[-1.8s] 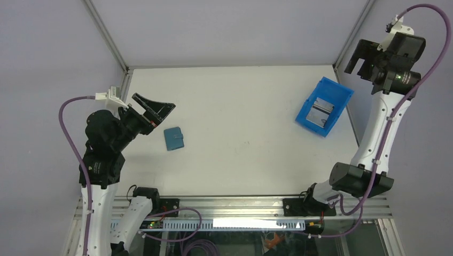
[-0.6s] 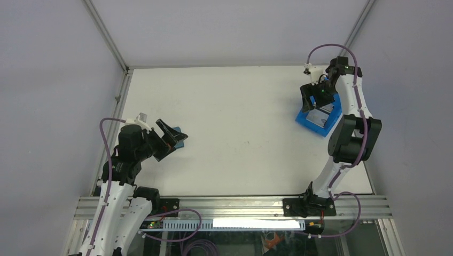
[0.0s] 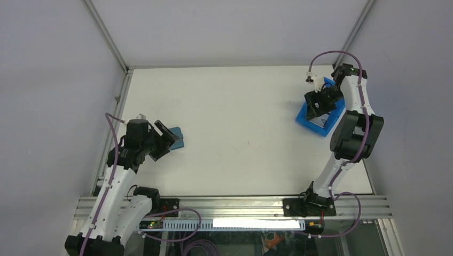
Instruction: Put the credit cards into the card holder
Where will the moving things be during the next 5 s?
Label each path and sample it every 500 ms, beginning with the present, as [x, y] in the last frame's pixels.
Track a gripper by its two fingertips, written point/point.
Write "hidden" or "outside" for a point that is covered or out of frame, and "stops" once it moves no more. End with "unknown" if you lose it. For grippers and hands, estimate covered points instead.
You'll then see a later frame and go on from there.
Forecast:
teal card holder: [174, 139] [174, 139] [175, 139] [183, 138] [207, 137] [229, 136] [243, 135] [244, 137] [244, 139] stops
robot's left gripper: [168, 150]/[179, 138] [164, 145]/[172, 138] [164, 146]/[173, 139] [171, 146]/[172, 145] [192, 141]/[193, 140] [227, 144]/[227, 144] [241, 141]/[241, 140] [242, 143]/[243, 143] stops
robot's right gripper: [307, 120]/[317, 116] [284, 124]/[293, 119] [276, 130]/[284, 126] [275, 130]/[283, 127] [266, 135]/[273, 131] [253, 136]/[256, 133] [245, 138]/[250, 135] [245, 134]/[248, 131] [244, 138]/[248, 134] stops

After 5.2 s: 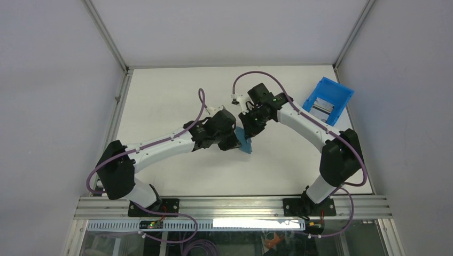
teal card holder: [243, 140] [243, 141] [242, 138] [243, 137] [243, 137] [243, 137] [244, 137] [247, 139] [253, 142] [264, 144] [275, 146]
robot's left gripper: [239, 145]/[240, 144] [240, 145]/[241, 144] [239, 143]/[240, 143] [240, 142]/[241, 141] [240, 142]/[241, 141] [242, 142]/[242, 141] [242, 141]/[243, 141] [239, 143]/[247, 140] [230, 146]/[243, 141] [232, 150]/[243, 147] [246, 147]/[256, 142]
robot's right gripper: [246, 137]/[246, 137] [245, 139]/[247, 138] [245, 143]/[247, 141] [246, 137]/[250, 135] [244, 139]/[248, 137] [248, 138]/[248, 138] [255, 136]/[255, 136] [261, 134]/[261, 134] [265, 134]/[265, 134] [286, 143]/[286, 143] [291, 144]/[291, 144]

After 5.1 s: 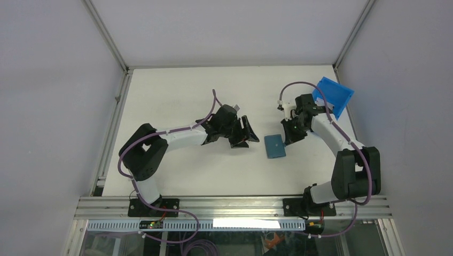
teal card holder: [275, 146] [267, 146] [264, 145] [265, 145] [267, 146] [268, 149] [268, 151] [267, 152] stops
robot's left gripper: [249, 146]/[259, 141] [255, 146]/[266, 142] [255, 145]/[268, 141] [257, 147]/[260, 147] [255, 149]/[256, 149] [258, 151]/[259, 151] [253, 156]/[254, 155] [245, 157]/[251, 155] [250, 146]/[254, 145] [258, 146]/[260, 146] [250, 154]/[251, 154]
robot's right gripper: [286, 143]/[286, 143] [280, 141]/[280, 141] [276, 139]/[276, 139] [278, 139]/[278, 139] [283, 140]/[287, 140] [266, 147]/[269, 146] [263, 149]/[264, 149] [262, 152]/[264, 151] [259, 153]/[261, 152] [259, 153]/[260, 152] [264, 150]/[265, 150]

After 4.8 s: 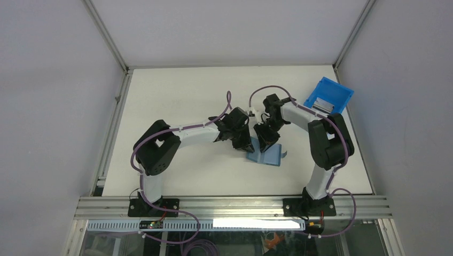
blue plastic bin: [325, 107] [325, 107] [325, 107] [325, 107] [325, 107] [325, 107] [325, 107] [323, 108] [320, 109] [319, 109] [315, 110]
robot's left gripper: [253, 151]/[254, 151] [250, 156]/[251, 156] [252, 157]/[253, 157] [256, 155]/[257, 154] [260, 145]/[263, 144] [256, 136]/[259, 135] [250, 143]/[254, 143] stops
robot's right gripper: [261, 151]/[263, 150] [273, 153]/[275, 152] [277, 151]/[278, 150] [277, 140]/[279, 140] [305, 110]/[308, 110] [307, 118]/[319, 114] [306, 125]/[315, 120] [300, 123]/[304, 121] [292, 120]/[301, 118] [297, 125]/[303, 123] [299, 123]/[303, 121]

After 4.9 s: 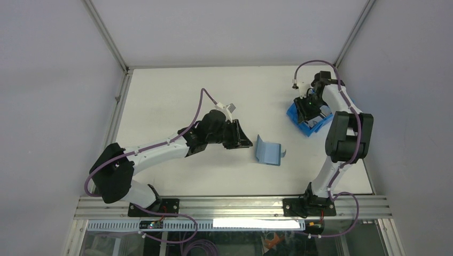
blue plastic bin: [316, 110] [314, 111] [312, 112] [312, 113] [312, 113] [312, 114] [306, 115] stops
grey and black credit card: [311, 117] [310, 118] [309, 118] [309, 118] [308, 118] [305, 119] [297, 120] [301, 112] [300, 97] [296, 88] [295, 89]
robot's left gripper: [249, 145]/[252, 144] [249, 145]/[252, 144] [250, 144]/[253, 143] [250, 144]/[253, 143] [250, 143]/[254, 142] [264, 128]/[268, 126] [262, 130]/[266, 128] [267, 125]/[272, 121] [284, 107]/[289, 100] [285, 90]/[287, 83] [291, 81]/[291, 80]
robot's right gripper: [299, 123]/[303, 121] [300, 123]/[302, 122] [304, 120]/[304, 120] [304, 119]/[304, 119] [311, 113]/[311, 113] [306, 117]/[306, 117] [293, 119]/[293, 119] [300, 114]/[300, 114] [304, 97]/[304, 97] [300, 88]/[300, 88] [298, 90]/[298, 90]

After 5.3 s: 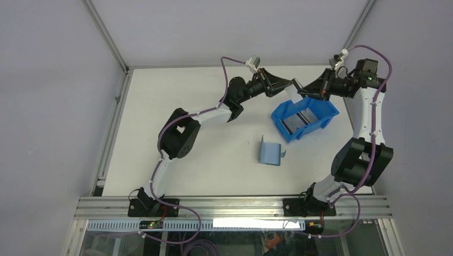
teal card holder: [270, 152] [270, 152] [270, 152] [270, 152] [270, 152] [270, 152] [270, 152] [270, 152] [270, 152] [270, 152] [260, 151]
grey and black credit card: [294, 91] [295, 92] [297, 95] [303, 101] [302, 107] [299, 111] [294, 117] [290, 126] [285, 134] [280, 143] [263, 145]
robot's left gripper: [292, 82]/[292, 82] [294, 83]/[294, 83] [286, 90]/[288, 85] [243, 87]/[252, 85] [219, 114]/[230, 112] [214, 120]/[224, 118] [213, 122]/[223, 119] [213, 122]/[223, 119] [219, 123]/[229, 120] [245, 142]/[261, 144] [246, 149]/[259, 151]
robot's right gripper: [298, 92]/[298, 92] [291, 96]/[292, 98] [293, 98]/[293, 98] [305, 109]/[305, 109] [299, 111]/[299, 111] [297, 114]/[297, 114] [296, 115]/[296, 115] [296, 115]/[296, 115] [294, 113]/[294, 113] [281, 142]/[281, 142] [259, 142]/[259, 142]

